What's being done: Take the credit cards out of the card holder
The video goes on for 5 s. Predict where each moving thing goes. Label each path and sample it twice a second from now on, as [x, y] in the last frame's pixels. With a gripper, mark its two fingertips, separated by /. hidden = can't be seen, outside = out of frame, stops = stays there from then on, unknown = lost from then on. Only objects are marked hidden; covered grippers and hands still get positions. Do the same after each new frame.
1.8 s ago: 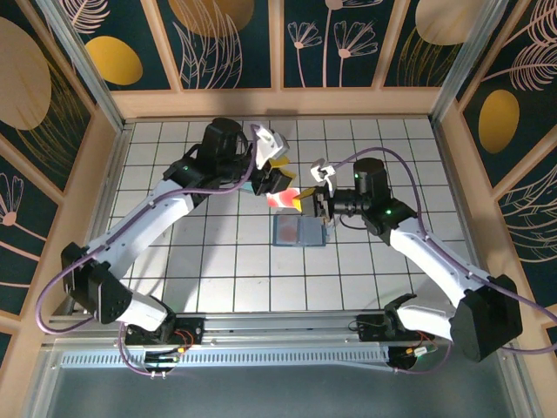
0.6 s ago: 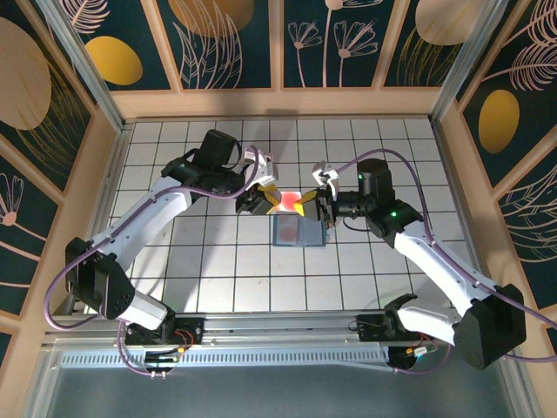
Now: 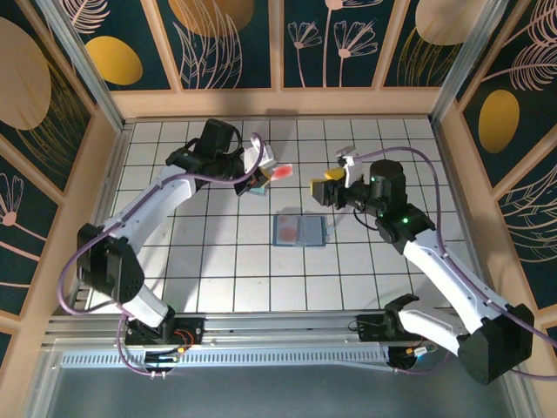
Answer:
red and white card 1: [280, 172] [256, 141] [257, 150] stops
robot's left gripper: [268, 177]/[268, 178] [245, 147]/[245, 147] [244, 155]/[244, 156] [245, 158]/[245, 159] [247, 153]/[248, 154] [248, 155]/[248, 157] [245, 149]/[247, 155] [244, 143]/[248, 155] [227, 129]/[251, 151] [203, 158]/[233, 159] [188, 171]/[216, 164]
robot's right gripper: [311, 182]/[324, 175] [342, 170]/[360, 170] [353, 168]/[372, 170] [354, 168]/[371, 171] [354, 168]/[371, 171] [353, 168]/[369, 170] [350, 169]/[364, 171] [350, 169]/[364, 171] [332, 183]/[345, 185] [288, 221]/[302, 220] [277, 231]/[295, 229]

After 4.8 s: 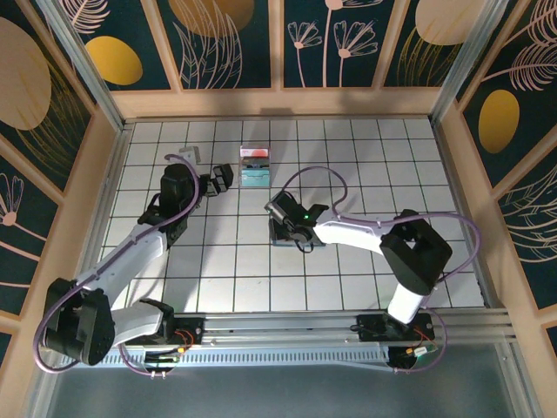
robot's left gripper: [196, 171]/[225, 166] [186, 175]/[214, 166] [191, 176]/[219, 168] [203, 181]/[232, 175] [238, 205]/[269, 208] [243, 222]/[272, 224] [243, 227]/[272, 229] stops
robot's right gripper: [277, 229]/[294, 226] [280, 232]/[294, 230] [288, 226]/[295, 225] [303, 225]/[315, 225] [325, 221]/[335, 222] [307, 215]/[313, 217] [296, 225]/[300, 226] stops

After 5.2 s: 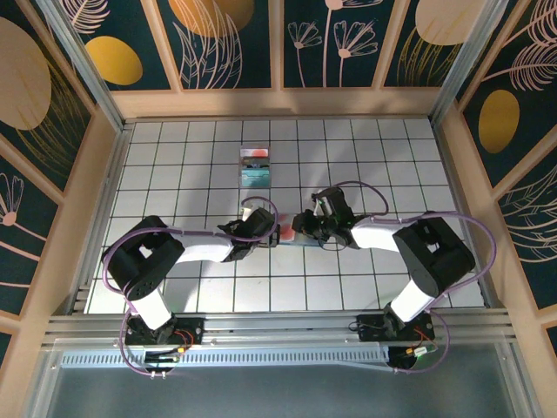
robot's left gripper: [243, 228]/[272, 230] [243, 227]/[272, 229] [242, 228]/[271, 230] [242, 226]/[271, 228] [242, 226]/[271, 227] [242, 226]/[271, 227] [240, 225]/[269, 227] [249, 209]/[279, 212] [249, 216]/[278, 220] stops

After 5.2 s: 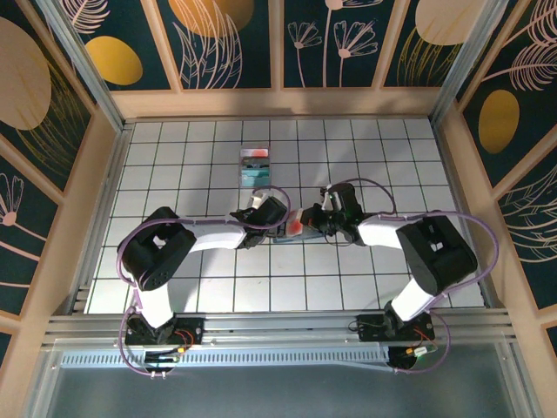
red and white card 2: [295, 222] [309, 218] [305, 206] [298, 211] [297, 213] [294, 210] [287, 198] [282, 189] [283, 191] [285, 192] [287, 199]
robot's left gripper: [248, 217]/[276, 221] [244, 217]/[273, 221] [258, 184]/[287, 195] [268, 180]/[284, 197] [280, 192]/[289, 210] [288, 211]/[288, 212] [275, 204]/[275, 204] [270, 195]/[270, 195] [273, 196]/[274, 197] [275, 196]/[276, 197] [270, 168]/[283, 187]
robot's right gripper: [300, 220]/[300, 220] [312, 215]/[312, 215] [309, 204]/[309, 204] [302, 209]/[302, 208] [299, 211]/[299, 211] [300, 213]/[300, 213] [304, 202]/[316, 189] [299, 197]/[307, 185] [293, 199]/[294, 193] [293, 197]/[293, 196] [293, 201]/[293, 201]

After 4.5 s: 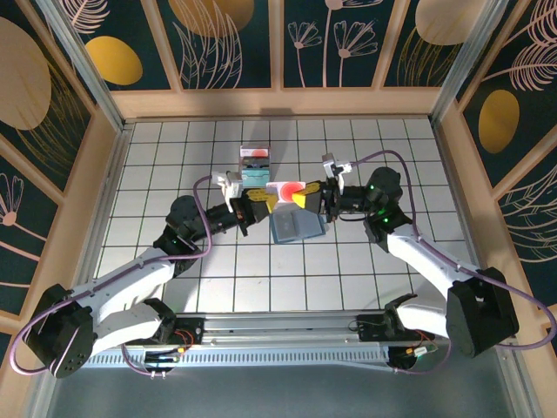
red and white card 2: [285, 192] [287, 199] [288, 205] [288, 205] [286, 201] [276, 183] [256, 152] [255, 157] [255, 152] stops
robot's left gripper: [275, 195]/[276, 197] [271, 167]/[283, 187] [280, 179]/[290, 197] [278, 192]/[284, 205] [283, 205]/[283, 205] [271, 180]/[272, 180] [249, 154]/[249, 154] [247, 158]/[248, 159] [248, 151]/[248, 151] stops
robot's right gripper: [293, 197]/[293, 196] [293, 201]/[293, 201] [293, 208]/[293, 208] [293, 209]/[293, 209] [294, 209]/[294, 208] [305, 191]/[316, 182] [328, 175]/[345, 173] [343, 168]/[361, 170] [351, 164]/[370, 167] stops

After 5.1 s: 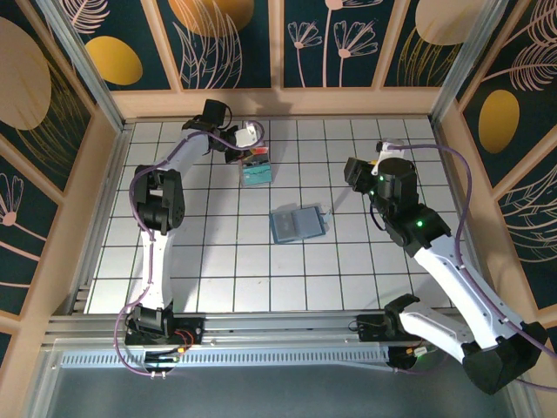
robot's left gripper: [251, 151]/[251, 152] [249, 149]/[250, 156] [249, 145]/[249, 148] [247, 143]/[248, 145] [247, 146]/[248, 150] [247, 141]/[249, 150] [245, 126]/[261, 147] [207, 179]/[236, 179] [189, 196]/[216, 186] stops
robot's right gripper: [352, 160]/[371, 163] [349, 161]/[366, 163] [347, 161]/[364, 163] [348, 161]/[364, 163] [348, 161]/[364, 163] [347, 161]/[363, 163] [320, 185]/[333, 186] [292, 224]/[303, 223] [279, 229]/[294, 226] [277, 234]/[295, 230] [280, 233]/[291, 231]

